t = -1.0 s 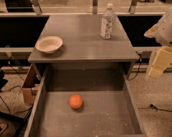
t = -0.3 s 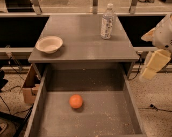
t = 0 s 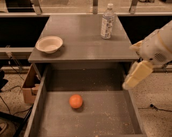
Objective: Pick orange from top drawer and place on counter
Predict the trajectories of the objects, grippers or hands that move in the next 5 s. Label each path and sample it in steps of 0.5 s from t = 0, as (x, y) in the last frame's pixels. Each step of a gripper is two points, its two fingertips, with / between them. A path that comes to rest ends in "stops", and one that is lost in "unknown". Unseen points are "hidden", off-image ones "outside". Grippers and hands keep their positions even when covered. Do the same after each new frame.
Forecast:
orange: (76, 101) (76, 101) (76, 101) (76, 101) (76, 101) (76, 101) (76, 101) (76, 101) (76, 102) (76, 99) (78, 83)
robot gripper: (124, 88)/(130, 48) (96, 101)/(104, 64) (76, 106)/(86, 72) (68, 101)/(81, 71) (67, 100)/(81, 71) (66, 103)/(80, 74) (65, 111)/(78, 82) (65, 111)/(74, 89) (67, 110)/(73, 93) (67, 106)/(72, 91) (69, 89)/(74, 75)

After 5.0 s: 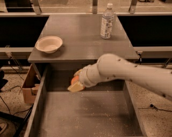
orange: (78, 83) (80, 63) (78, 45) (74, 35) (74, 35) (74, 36) (74, 37) (74, 38) (74, 40) stops
robot gripper: (69, 89)/(74, 75) (69, 69)/(75, 56) (67, 48)/(74, 37) (63, 37)/(70, 28) (64, 37)/(70, 28) (65, 39)/(71, 30) (64, 40)/(71, 31) (64, 41)/(70, 32) (63, 43)/(71, 31) (61, 46)/(74, 27) (60, 42)/(74, 22)

